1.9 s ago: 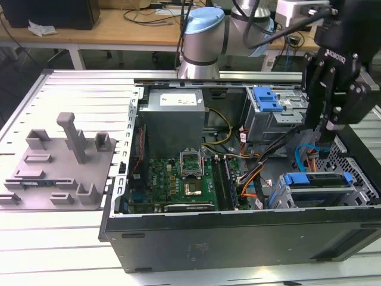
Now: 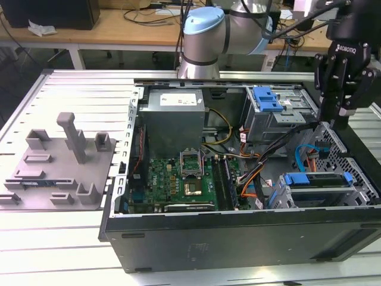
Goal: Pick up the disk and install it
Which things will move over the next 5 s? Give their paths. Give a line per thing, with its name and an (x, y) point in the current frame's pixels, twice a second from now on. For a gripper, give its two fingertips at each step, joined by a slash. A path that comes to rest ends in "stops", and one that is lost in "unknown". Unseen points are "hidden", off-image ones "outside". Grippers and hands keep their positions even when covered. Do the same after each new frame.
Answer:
gripper: (327, 118)/(338, 126) (327, 116)/(339, 122) (324, 118)/(334, 124) (320, 120)/(328, 127) (320, 121)/(328, 127) (324, 122)/(332, 128) (321, 127)/(329, 134) (321, 129)/(329, 136) (322, 132)/(329, 138) (320, 134)/(328, 141) (320, 135)/(327, 141)

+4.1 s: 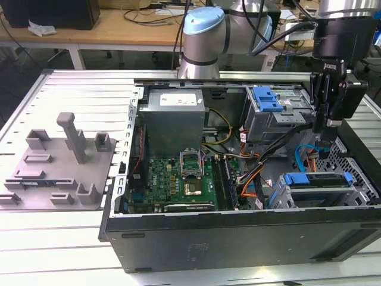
gripper: (321, 132)/(329, 139) (320, 134)/(328, 141) (321, 136)/(326, 141) (321, 137)/(326, 142) (321, 139)/(327, 144) (320, 140)/(326, 145) (322, 143)/(324, 145) (322, 144)/(324, 146) (324, 144)/(325, 146) (326, 145)/(328, 146) (330, 145)/(332, 146)

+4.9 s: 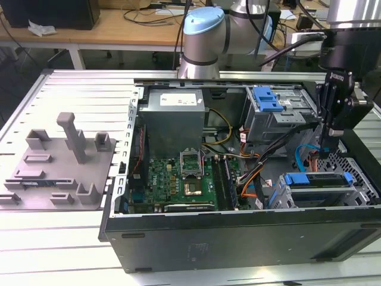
gripper: (328, 145)/(330, 147) (336, 145)/(338, 147) (339, 149)/(341, 151) (339, 149)/(341, 152) (339, 152)/(341, 154) (335, 153)/(337, 156) (334, 159)/(336, 162) (334, 158)/(335, 161) (331, 156)/(333, 159) (333, 156)/(335, 159) (334, 157)/(336, 161)

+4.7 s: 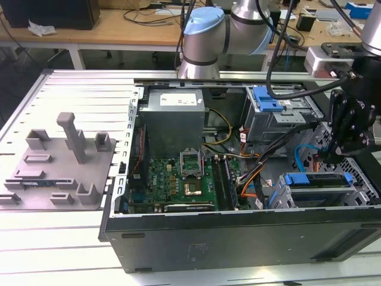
gripper: (333, 156)/(335, 159) (334, 158)/(336, 161) (335, 159)/(336, 162) (335, 159)/(337, 163) (337, 161)/(338, 164) stops

